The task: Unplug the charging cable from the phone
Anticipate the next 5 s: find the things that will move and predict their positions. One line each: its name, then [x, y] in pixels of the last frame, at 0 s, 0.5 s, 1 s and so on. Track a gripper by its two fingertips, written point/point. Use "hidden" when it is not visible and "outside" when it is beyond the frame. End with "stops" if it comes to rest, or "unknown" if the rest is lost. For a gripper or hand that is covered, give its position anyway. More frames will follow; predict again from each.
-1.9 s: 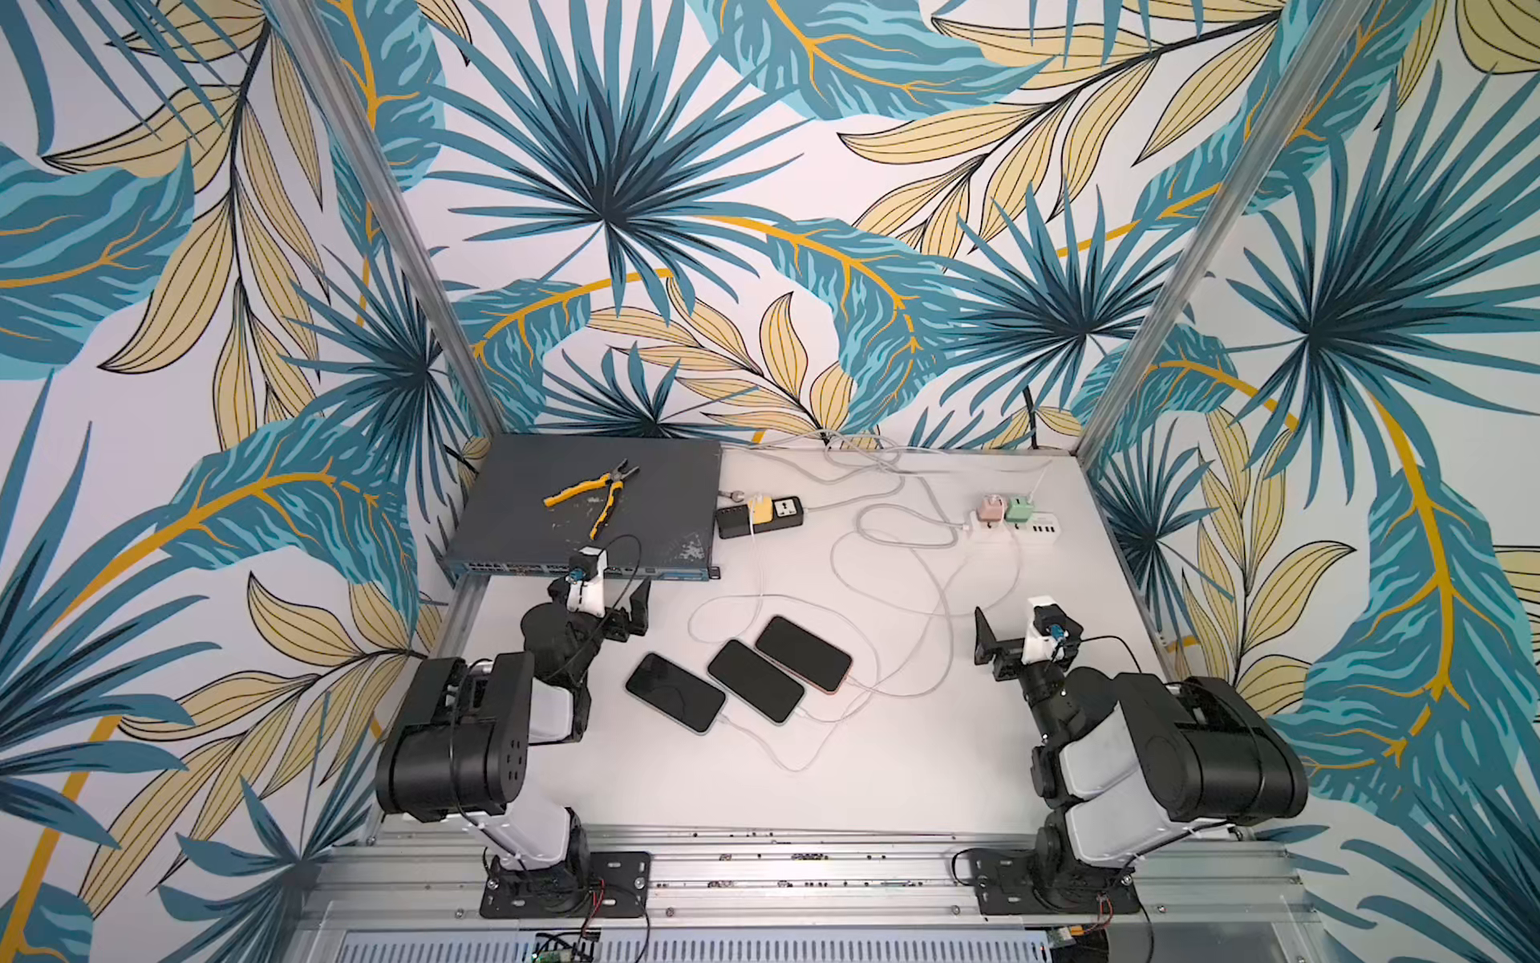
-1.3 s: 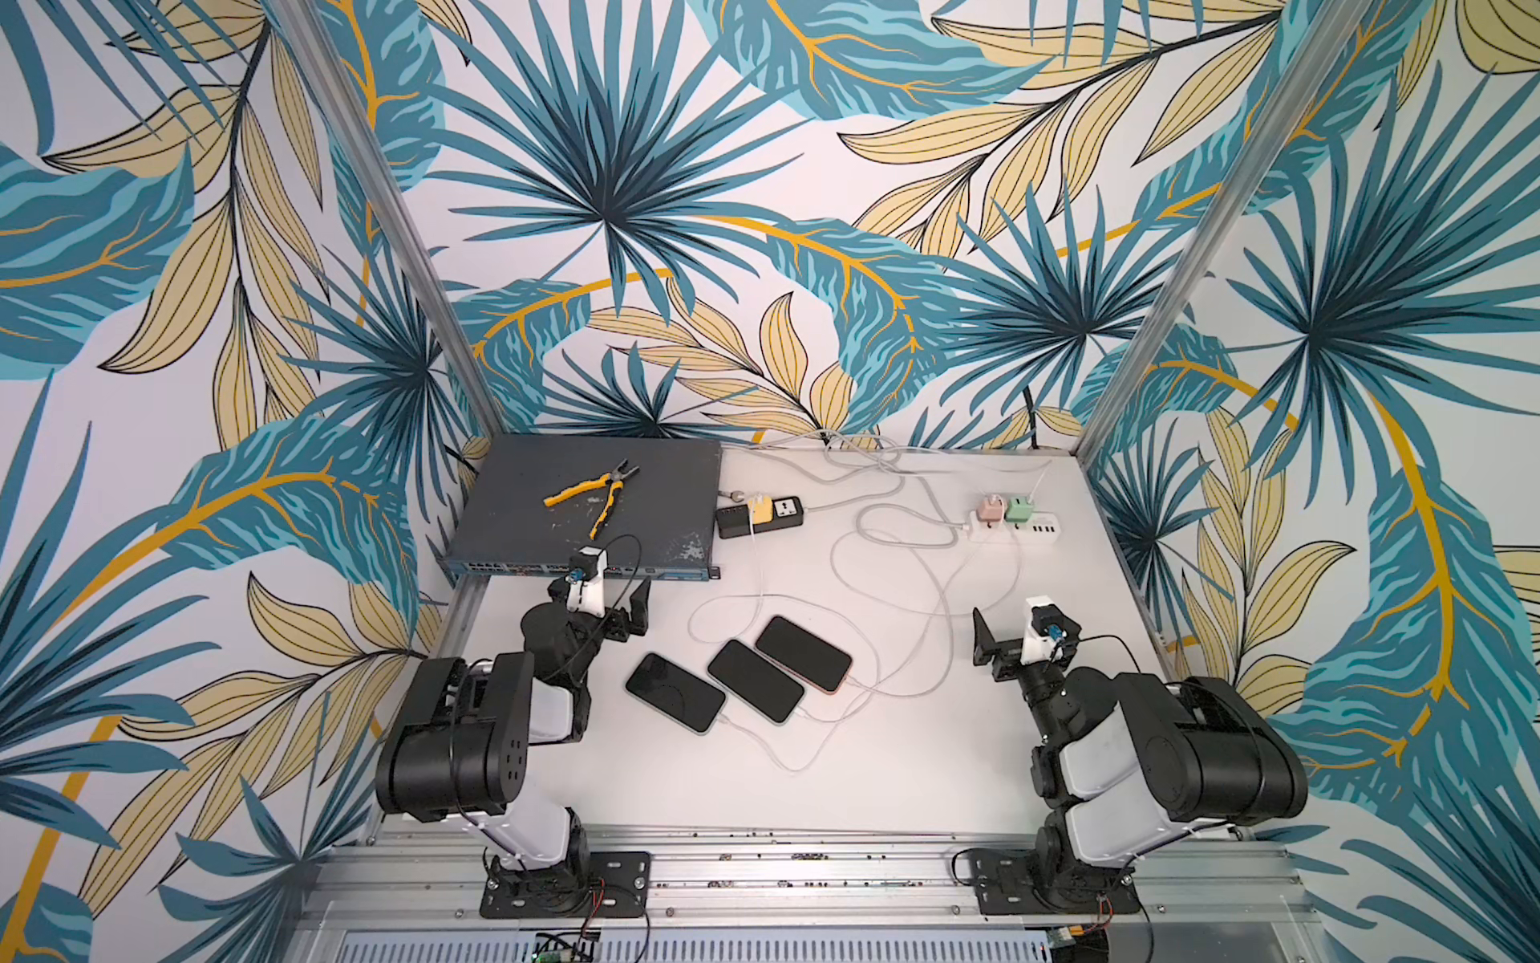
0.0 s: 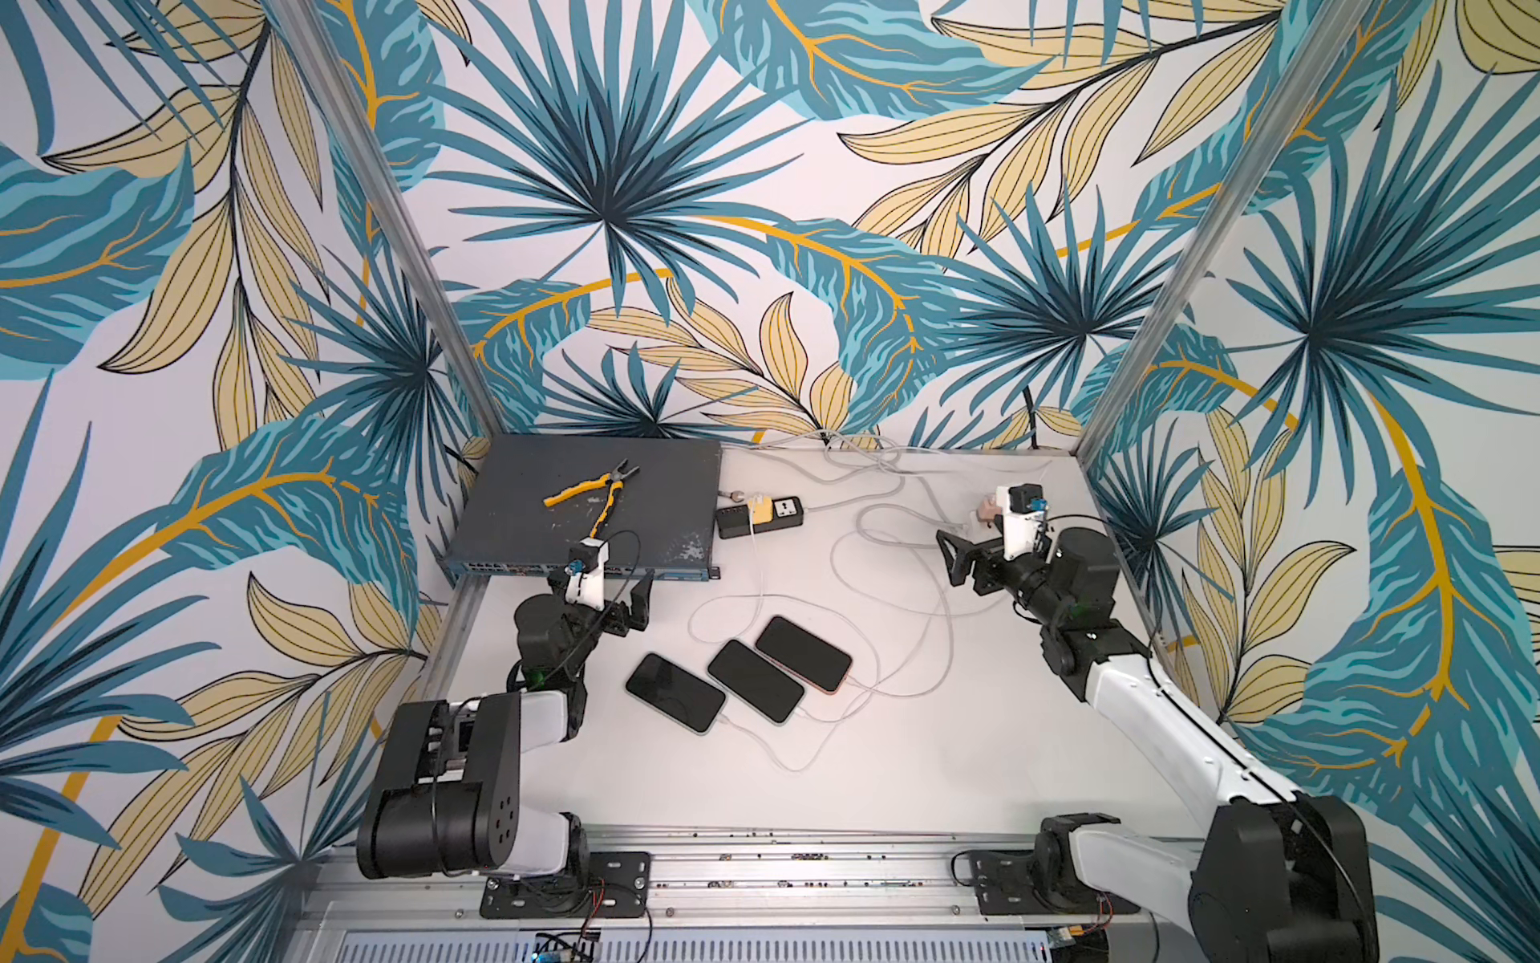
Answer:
phone in pink case: [804, 652] [804, 652] [804, 652] [804, 652] [804, 652] [804, 654] [802, 655] [803, 630] [785, 591] [774, 578] [776, 582]
robot's left gripper: [596, 560]/[653, 574] [610, 549]/[662, 566] [625, 550]/[672, 568] [627, 554]/[673, 574] [628, 557]/[674, 576] [628, 557]/[674, 577] [628, 557]/[674, 577] [637, 557]/[681, 578] [672, 544]/[704, 567] [716, 524]/[732, 542] [760, 539]/[770, 553]
robot's right gripper: [939, 534]/[993, 520] [863, 565]/[913, 545] [824, 636]/[866, 601] [802, 674]/[838, 631] [814, 693]/[848, 649] [812, 691]/[845, 647] [811, 686]/[836, 651] [814, 673]/[839, 639] [780, 608]/[804, 592] [780, 606]/[783, 597] [784, 610]/[781, 599]

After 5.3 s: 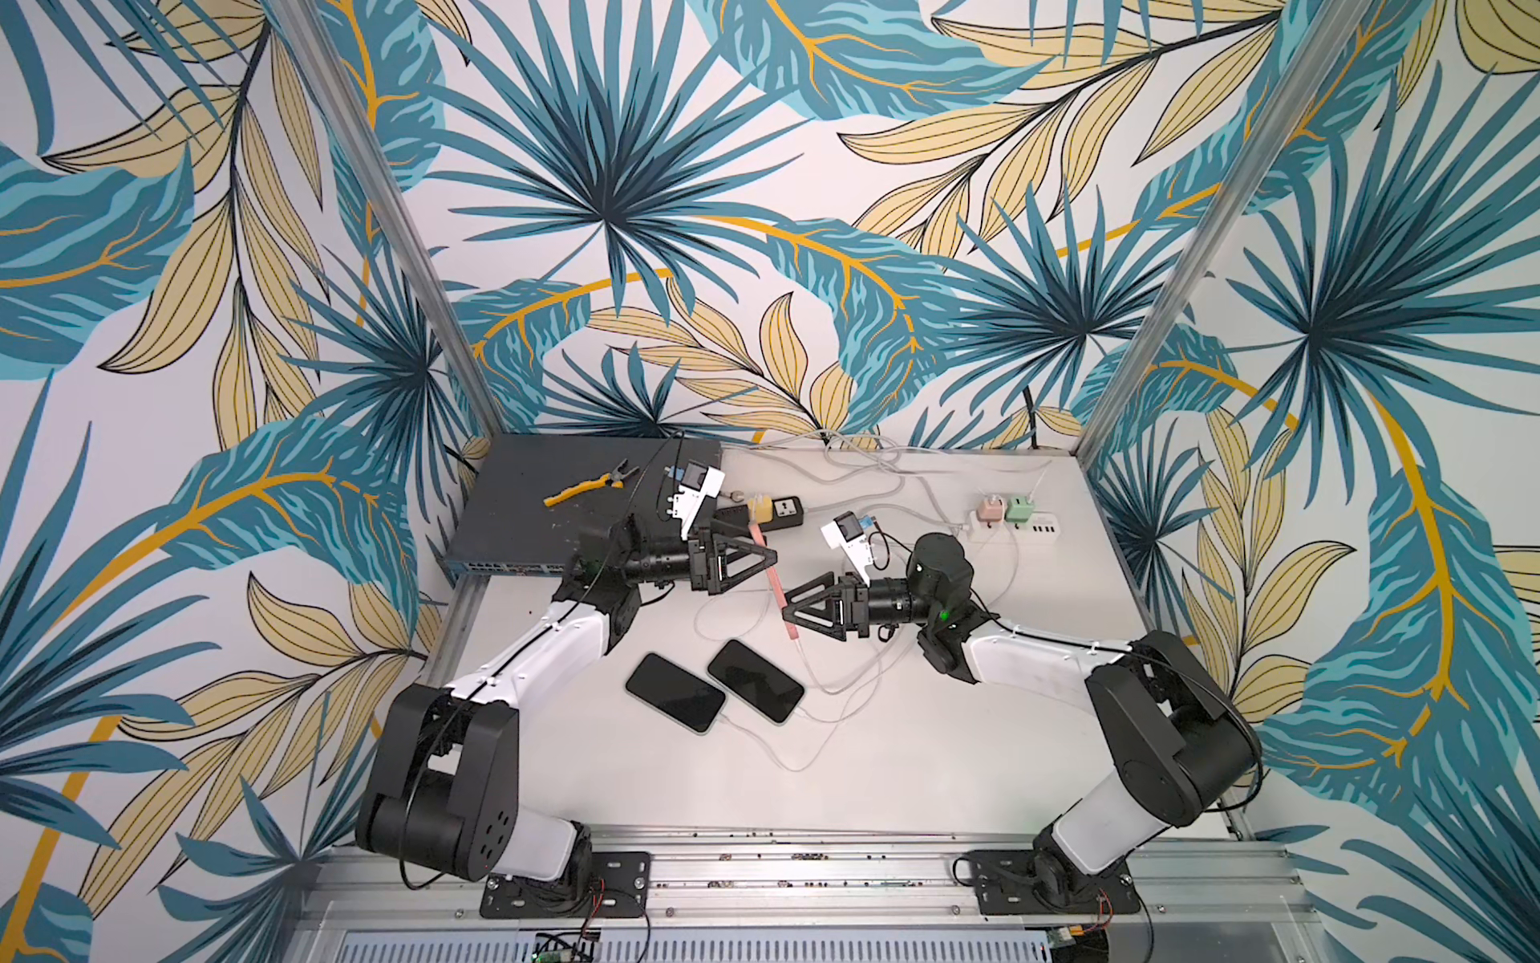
pinkish charging cable: [900, 590] [899, 591] [898, 592] [898, 592] [898, 592] [898, 592] [898, 592] [909, 586] [929, 585] [939, 591] [946, 599]
robot's right gripper: [783, 612]/[781, 600] [782, 617]/[782, 603] [787, 630]/[789, 605] [795, 657]/[799, 634] [788, 664]/[789, 655] [788, 661]/[788, 659] [789, 661]/[789, 659] [841, 601]/[842, 600] [938, 600]/[944, 600] [928, 596]/[954, 598] [857, 591]/[893, 583]

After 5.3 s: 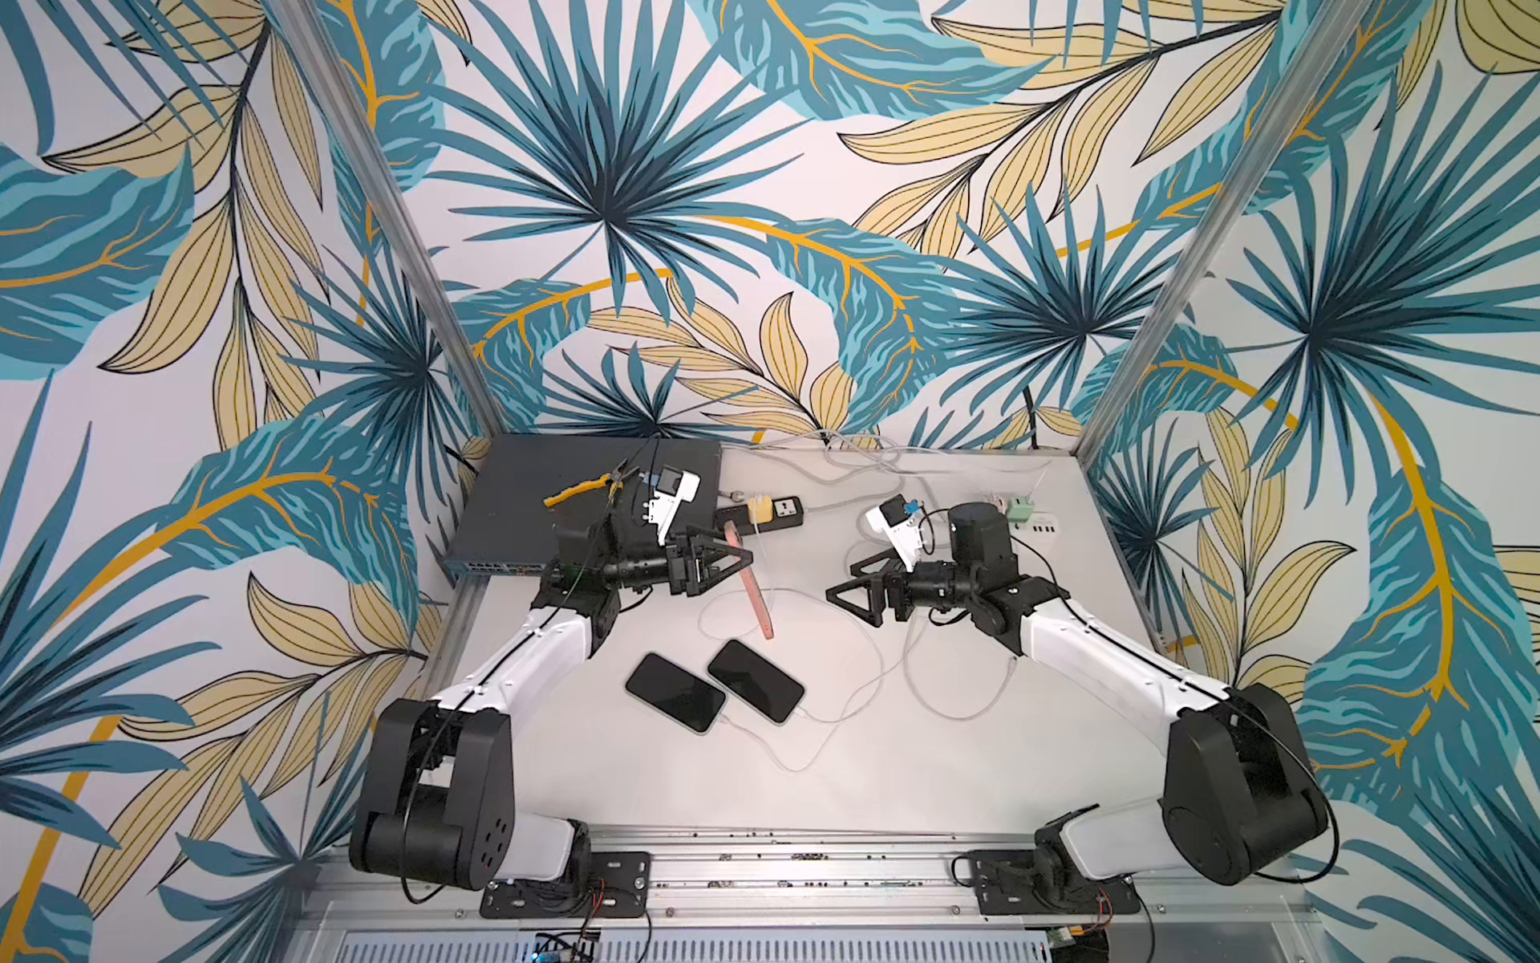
phone in pink case: [751, 580] [752, 585] [753, 588] [753, 590] [753, 590] [753, 592] [753, 595] [762, 597] [809, 609] [905, 617] [942, 653]
robot's right gripper: [827, 594]/[850, 572] [786, 605]/[791, 572] [757, 609]/[759, 575] [749, 604]/[751, 580] [749, 604]/[750, 579] [749, 610]/[746, 578] [747, 606]/[745, 581] [747, 608]/[755, 586] [783, 619]/[816, 607] [885, 610]/[928, 608] [919, 653]/[965, 654]

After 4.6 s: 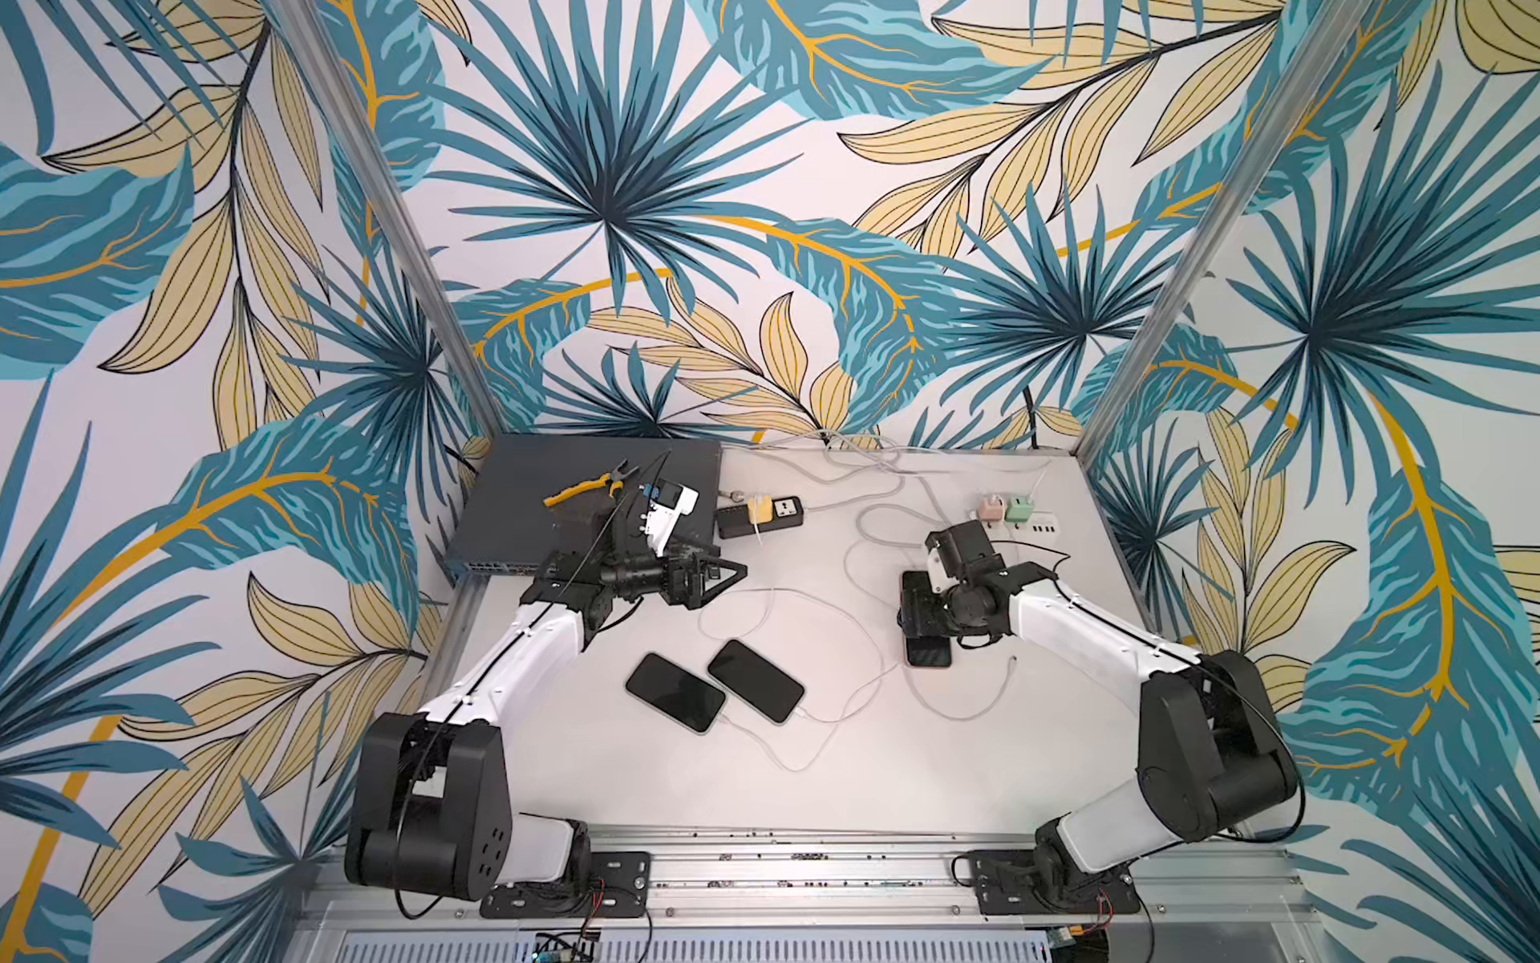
phone in pink case: [926, 619] [946, 662] [947, 671] stops
phone in pale green case: [756, 681] [756, 681] [756, 681] [756, 681] [756, 681] [756, 681] [756, 682] [756, 677] [759, 661] [759, 643] [753, 619]
robot's right gripper: [900, 620]/[944, 619] [922, 662]/[969, 663] [917, 669]/[976, 671] [854, 640]/[908, 628] [777, 660]/[824, 629] [743, 688]/[785, 647] [745, 704]/[783, 659] [743, 705]/[775, 663] [745, 701]/[773, 665] [746, 651]/[779, 627] [750, 618]/[772, 607]

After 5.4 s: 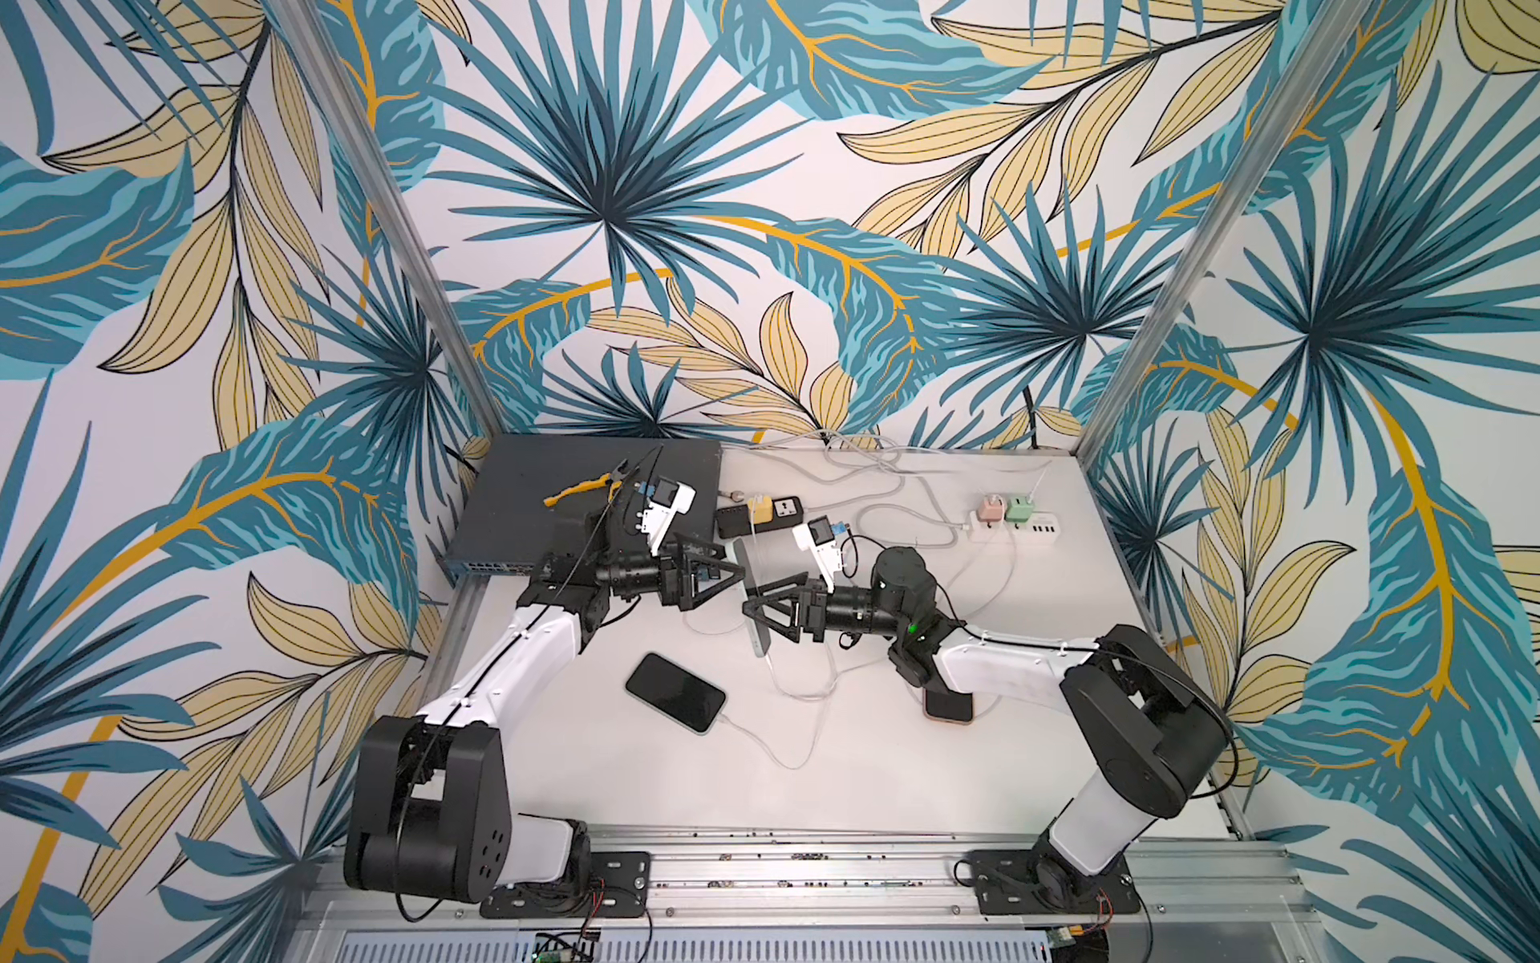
robot's right gripper: [744, 606]/[753, 594] [744, 614]/[746, 601] [745, 617]/[746, 602] [747, 630]/[754, 606] [758, 660]/[765, 634] [756, 679]/[758, 671] [756, 676]/[757, 674] [756, 675]/[756, 674] [758, 669]/[759, 668] [785, 624]/[787, 624] [809, 616]/[820, 616]

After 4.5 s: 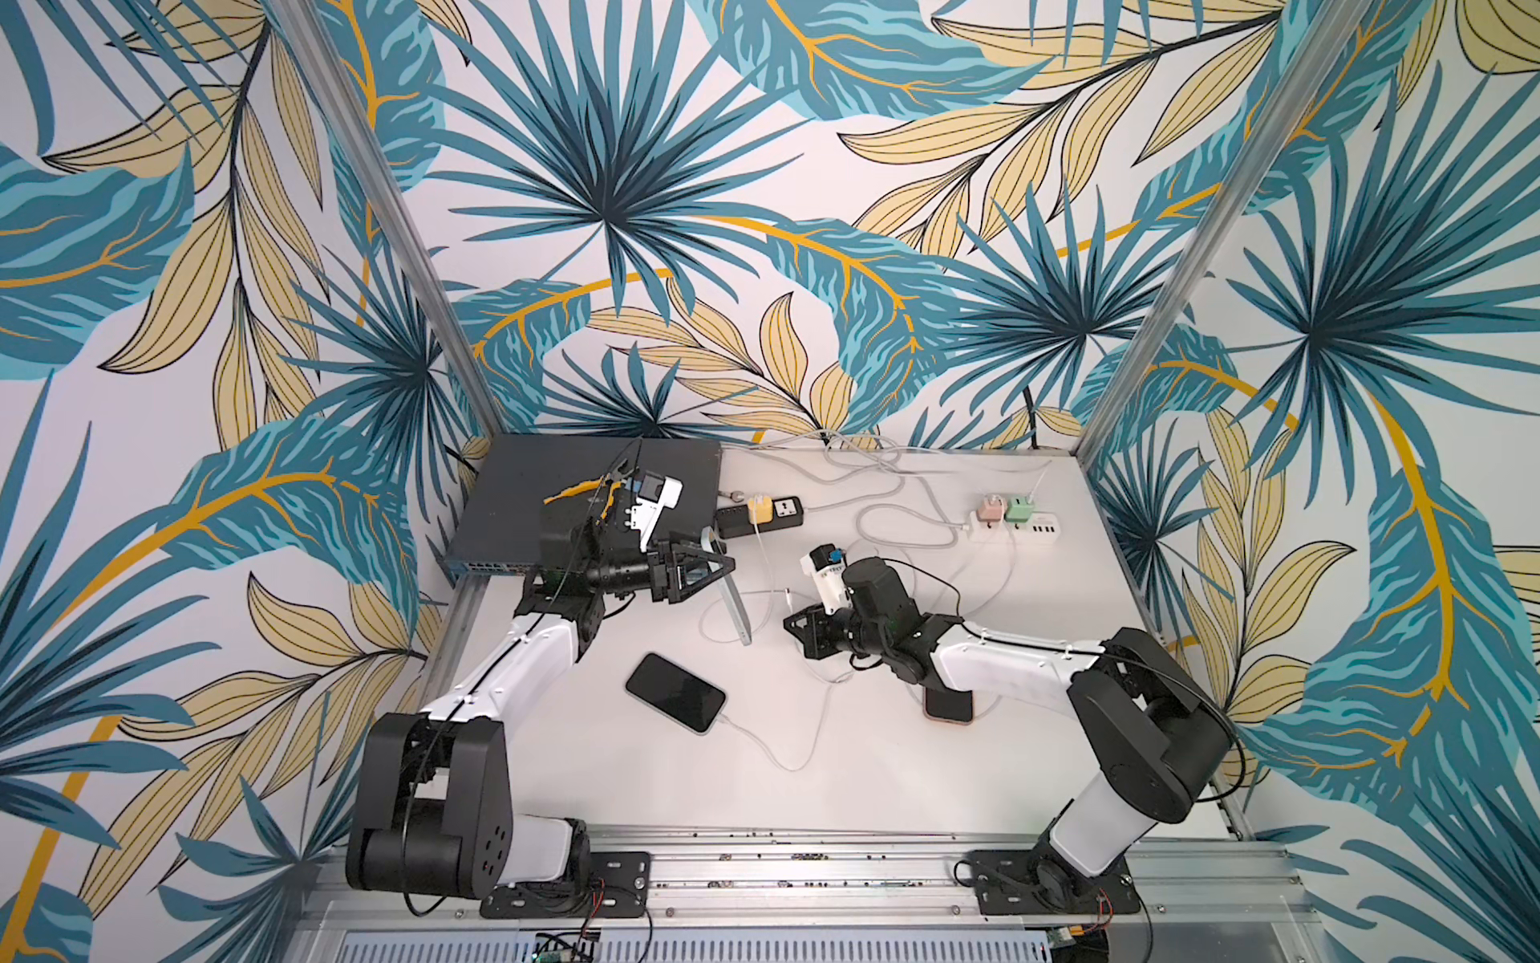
phone in pale green case: [729, 587] [729, 587] [729, 587] [729, 588] [729, 590] [729, 590] [729, 590] [757, 601] [800, 617] [843, 642] [859, 673]
robot's left gripper: [725, 549]/[732, 563] [725, 549]/[732, 562] [725, 549]/[732, 562] [725, 549]/[732, 564] [726, 550]/[731, 565] [726, 550]/[731, 566] [726, 551]/[731, 567] [709, 542]/[728, 556] [697, 545]/[725, 556] stops
robot's right gripper: [785, 624]/[787, 624] [809, 616]/[820, 616] [788, 597]/[821, 590] [763, 609]/[775, 583] [735, 613]/[737, 581] [727, 608]/[729, 584] [727, 608]/[728, 583] [734, 608]/[748, 588] [773, 616]/[810, 611] [828, 655]/[873, 653] [847, 689]/[894, 688]

